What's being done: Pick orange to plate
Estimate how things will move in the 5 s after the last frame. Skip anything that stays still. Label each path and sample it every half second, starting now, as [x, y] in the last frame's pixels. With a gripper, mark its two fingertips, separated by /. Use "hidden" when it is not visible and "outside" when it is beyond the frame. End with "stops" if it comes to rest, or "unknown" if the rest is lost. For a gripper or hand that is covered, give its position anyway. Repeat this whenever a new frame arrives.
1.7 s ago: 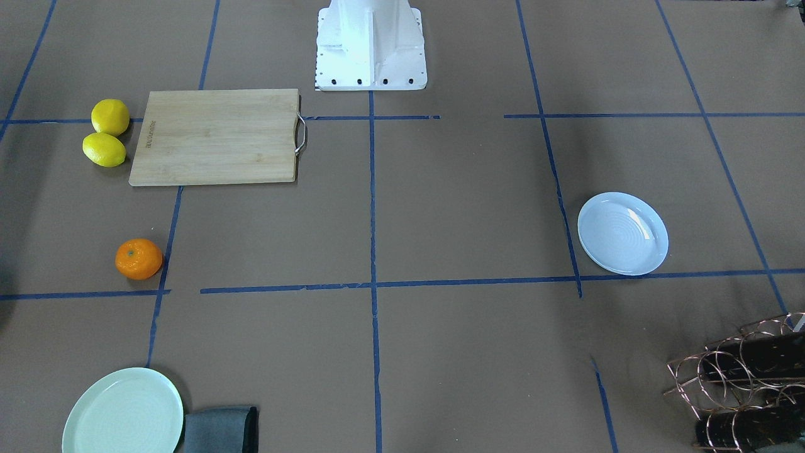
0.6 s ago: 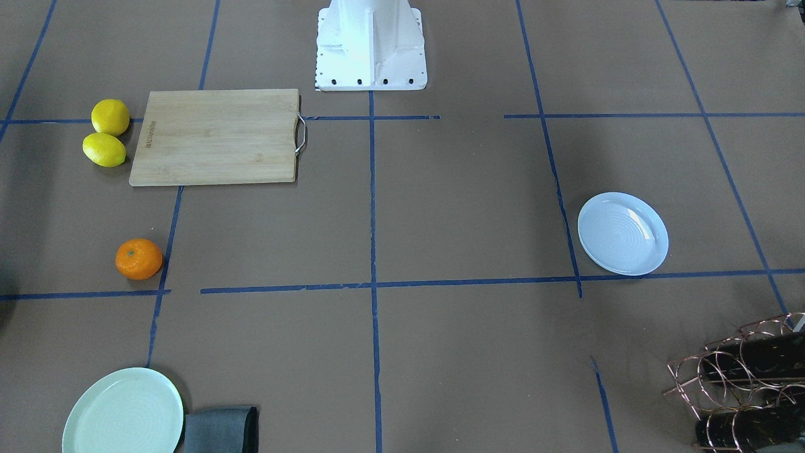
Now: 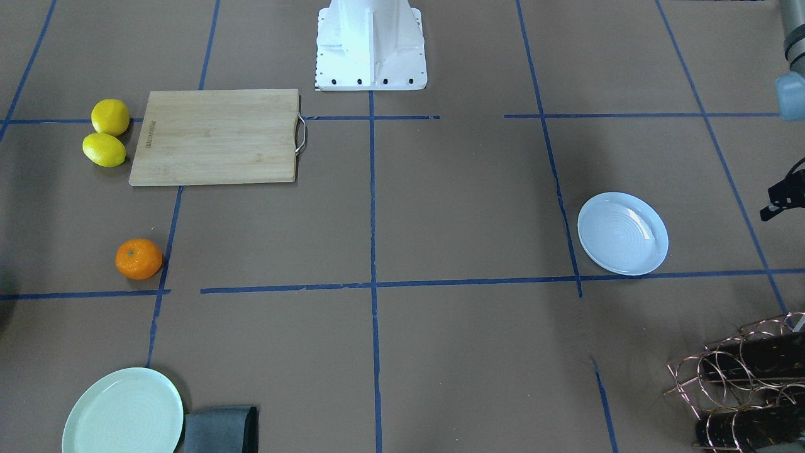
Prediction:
pale blue plate: [623, 233] [623, 233] [623, 233] [623, 233] [623, 233] [623, 232] [623, 226] [623, 221] [563, 236] [498, 249] [436, 246]
robot's left gripper: outside/[764, 217] [746, 224]/[704, 218] [699, 223]/[662, 220] [684, 224]/[648, 223] [677, 229]/[643, 228] [668, 232]/[647, 232] [655, 231]/[654, 231] [670, 217]/[670, 217] [653, 231]/[653, 231] [526, 235]/[525, 235] [439, 228]/[438, 228]
robot's right gripper: outside outside outside outside outside outside outside outside outside outside [62, 232]/[13, 234]

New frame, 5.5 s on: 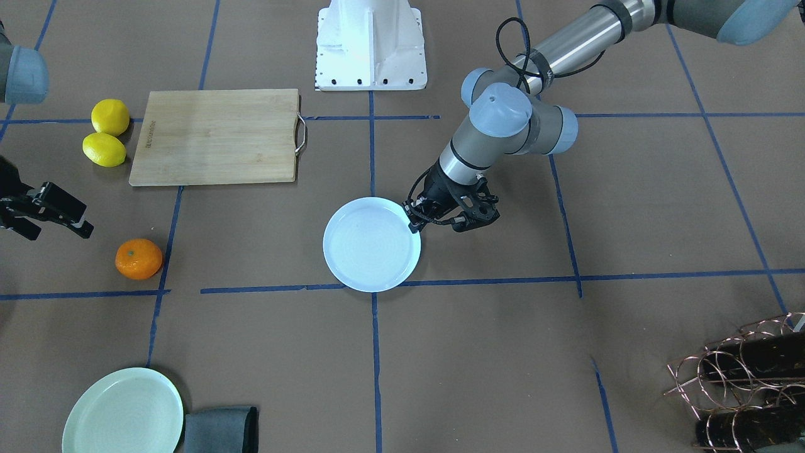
orange: [138, 259] [138, 259] [138, 259] [138, 259] [138, 259] [138, 259] [139, 259] [146, 255] [153, 252] [160, 248] [293, 239]
robot's left gripper: [414, 229]/[413, 230] [448, 225]/[419, 230] [497, 225]/[455, 229] [511, 227]/[469, 232] [513, 226]/[471, 231] [515, 226]/[473, 231] [515, 226]/[473, 231] [515, 226]/[473, 231] [530, 224]/[486, 224] [603, 227]/[554, 221] [651, 225]/[602, 221]
robot's right gripper: [89, 234]/[40, 236] [116, 235]/[66, 237] [148, 234]/[98, 236] [157, 237]/[108, 240] [157, 246]/[108, 249] [162, 259]/[112, 262] [161, 261]/[112, 263] [163, 260]/[116, 263] [166, 258]/[126, 262] [228, 239]/[189, 244] [330, 236]/[292, 240]

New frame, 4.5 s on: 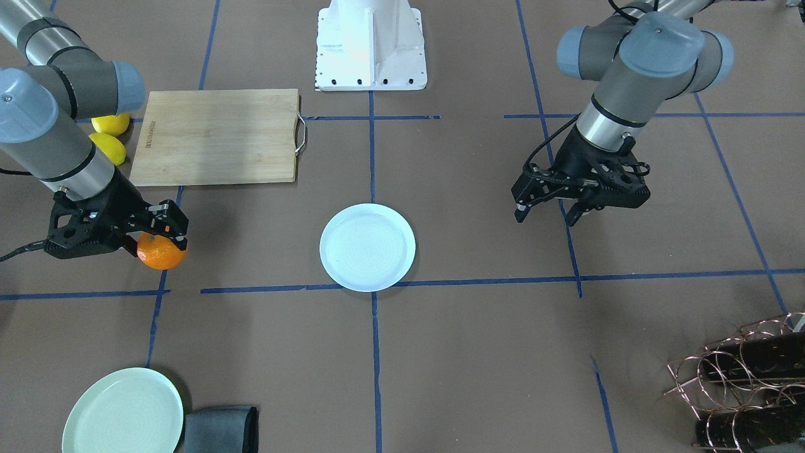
orange: [161, 248] [304, 238] [352, 244] [371, 249] stops
robot's left gripper: [609, 227]/[560, 221] [653, 225]/[604, 221] [700, 224]/[650, 223] [762, 228]/[706, 224] [790, 233]/[732, 229] outside outside outside stops
robot's right gripper: [237, 238]/[198, 243] [335, 237]/[297, 241] [380, 251]/[342, 254] [391, 249]/[354, 252] [396, 242]/[351, 244] [328, 232]/[273, 236] [164, 220]/[100, 233] [14, 220]/outside outside outside outside

